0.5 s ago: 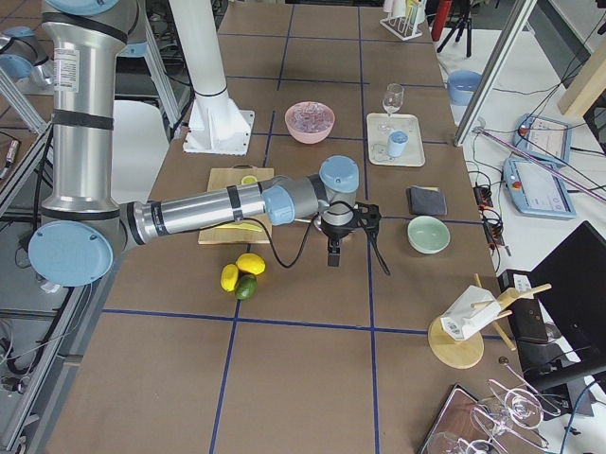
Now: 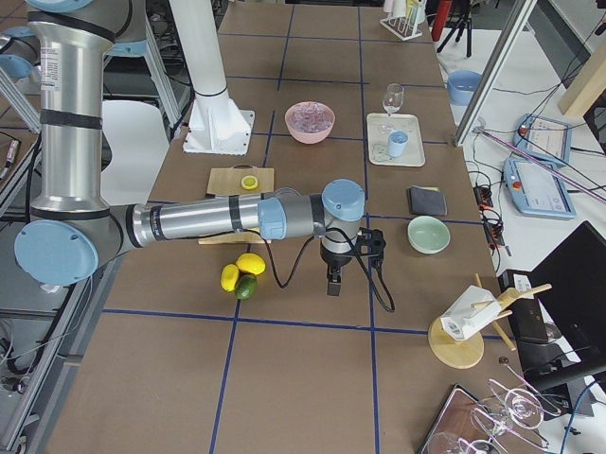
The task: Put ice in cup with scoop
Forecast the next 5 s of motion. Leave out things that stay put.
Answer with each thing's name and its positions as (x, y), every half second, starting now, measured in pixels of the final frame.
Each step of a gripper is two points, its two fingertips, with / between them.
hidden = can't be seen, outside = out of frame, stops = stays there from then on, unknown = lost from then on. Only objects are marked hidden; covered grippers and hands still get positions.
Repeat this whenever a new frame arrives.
robot's right gripper: (334, 262)/(332, 292) (334, 263)/(332, 293) (332, 262)/(333, 293) (333, 264)/(337, 295) (331, 278)/(335, 311) (330, 279)/(335, 313) (332, 283)/(337, 317) stops

